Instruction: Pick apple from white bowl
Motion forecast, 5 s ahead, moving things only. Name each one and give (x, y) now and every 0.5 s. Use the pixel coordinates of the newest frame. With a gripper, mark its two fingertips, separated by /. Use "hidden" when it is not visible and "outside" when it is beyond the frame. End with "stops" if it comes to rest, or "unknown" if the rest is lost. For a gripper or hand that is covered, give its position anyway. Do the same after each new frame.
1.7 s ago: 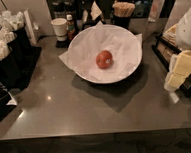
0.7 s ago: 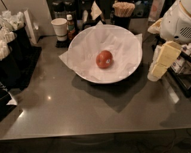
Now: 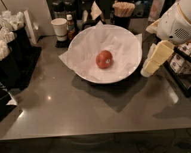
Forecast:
robot gripper: (145, 74)/(147, 30) (130, 63)/(134, 25) (125, 59)/(130, 26) (124, 58)/(129, 28) (123, 57)/(129, 30) (114, 59)/(119, 35) (107, 60)/(113, 39) (101, 61)/(107, 42) (100, 63)/(107, 45) (99, 65)/(107, 48) (99, 66)/(107, 50)

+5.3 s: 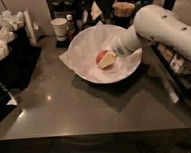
robot gripper: (100, 66)/(107, 52) (101, 65)/(107, 53) (101, 64)/(107, 53) (101, 65)/(107, 53) (99, 68)/(107, 54) (100, 66)/(108, 50) (103, 60)/(110, 44) (102, 59)/(109, 43) (100, 62)/(108, 45) (99, 64)/(107, 46) (99, 65)/(107, 48)

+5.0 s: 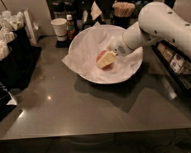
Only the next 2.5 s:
red apple: (105, 60) (105, 60) (105, 60) (106, 59) (108, 58) (120, 53)
robot gripper: (99, 65)/(107, 48) (99, 66)/(107, 50) (100, 66)/(107, 52) (101, 66)/(107, 52) (103, 64)/(109, 50) (117, 60)/(122, 43)

